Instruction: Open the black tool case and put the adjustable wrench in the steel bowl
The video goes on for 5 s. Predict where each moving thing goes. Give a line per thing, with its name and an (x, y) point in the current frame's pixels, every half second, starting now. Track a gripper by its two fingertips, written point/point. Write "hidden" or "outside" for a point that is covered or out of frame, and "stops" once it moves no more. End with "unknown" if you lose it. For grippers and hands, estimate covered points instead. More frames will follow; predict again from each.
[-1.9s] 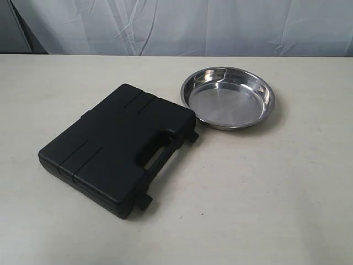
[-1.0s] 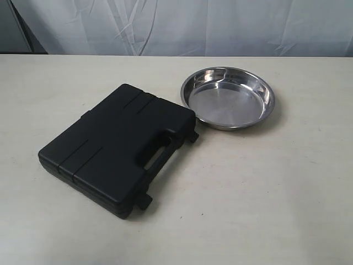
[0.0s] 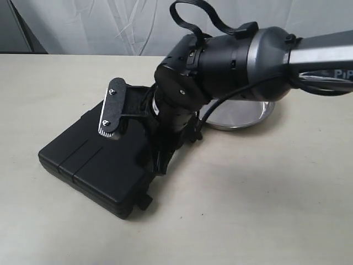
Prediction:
black tool case: (119, 149) (119, 149) (119, 149) (117, 147) (115, 146) (115, 146) (115, 146) (128, 144) (134, 142) (136, 145) (131, 146)
robot's right gripper: (157, 139)/(158, 137) (159, 160)/(161, 135) (168, 176)/(166, 152) (168, 172)/(163, 149) (162, 160)/(161, 155) (157, 167)/(154, 142) (161, 172)/(156, 149) (166, 171)/(162, 151) (162, 163)/(160, 146) (141, 151)/(138, 139) (120, 106)/(118, 98)

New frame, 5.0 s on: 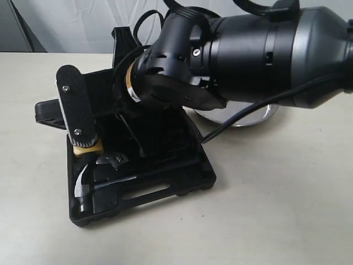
black tool case: (131, 146) (126, 150) (114, 150) (99, 148) (93, 150) (96, 154) (99, 159) stops
adjustable wrench with black handle: (141, 154) (141, 165) (130, 168) (113, 163) (109, 174) (108, 177) (108, 180) stops
robot's right gripper: (120, 106)/(118, 98) (113, 109)/(112, 99) (97, 98)/(95, 88) (74, 99)/(72, 89) (65, 82)/(64, 72) (81, 23)/(81, 23) (93, 103)/(93, 103) (65, 244)/(65, 244) (110, 132)/(110, 132) (89, 194)/(93, 162) (102, 200)/(103, 179)

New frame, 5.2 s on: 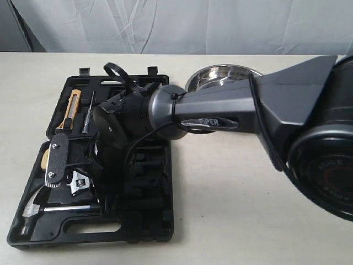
black tool case: (100, 161) (100, 161) (104, 168) (98, 168) (93, 165) stops
adjustable wrench with black handle: (108, 182) (108, 182) (114, 185) (107, 187) (101, 180) (108, 146) (183, 98) (235, 87) (230, 100) stops
robot's right gripper: (102, 202)/(103, 180) (104, 199)/(105, 185) (103, 200)/(104, 186) (94, 199)/(96, 185) (89, 194)/(92, 180) (90, 157)/(93, 143) (197, 72)/(205, 65) (225, 88)/(233, 82) (219, 97)/(236, 88) (271, 67)/(271, 67) outside

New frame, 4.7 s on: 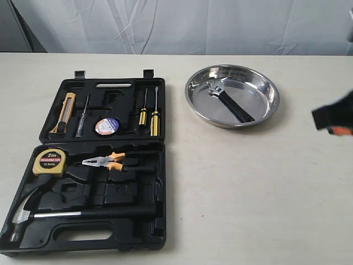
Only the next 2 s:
robot's right gripper: (323, 112)/(323, 112) outside outside outside outside

